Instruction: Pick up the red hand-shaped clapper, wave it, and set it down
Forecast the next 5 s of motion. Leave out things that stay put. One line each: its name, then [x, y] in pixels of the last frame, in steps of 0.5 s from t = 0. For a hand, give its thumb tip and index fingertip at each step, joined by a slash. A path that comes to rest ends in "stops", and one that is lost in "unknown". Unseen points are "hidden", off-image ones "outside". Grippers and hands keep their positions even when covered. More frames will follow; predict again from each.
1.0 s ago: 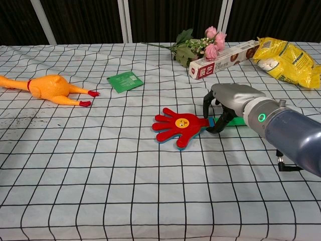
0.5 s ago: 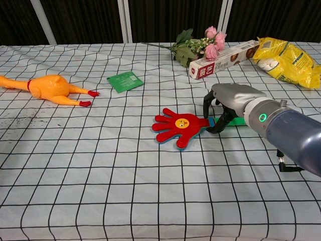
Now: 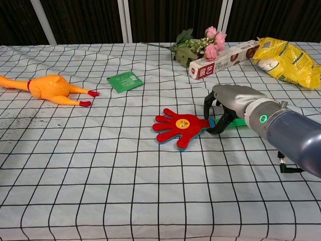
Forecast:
red hand-shaped clapper with green handle: [196, 127] [196, 122] [196, 115] [196, 88] [206, 30] [222, 80] hidden [255, 17] [249, 64] hidden [240, 76]
five-fingered robot hand: [208, 131]/[206, 118] [207, 126]/[206, 113] [205, 118]/[206, 107] [202, 90]/[204, 78] [206, 32]/[211, 22] [230, 83]/[230, 70] outside [242, 16]/[246, 11] [257, 66]/[259, 54] outside [251, 78]/[251, 65]

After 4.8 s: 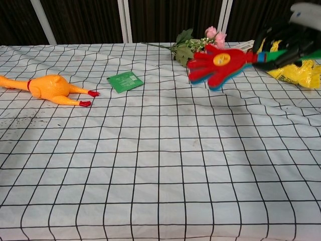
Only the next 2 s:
red hand-shaped clapper with green handle: [242, 63] [238, 96] [244, 110] stops
five-fingered robot hand: [253, 65]/[254, 52] [247, 97]/[248, 85] [255, 111]/[253, 99] outside outside

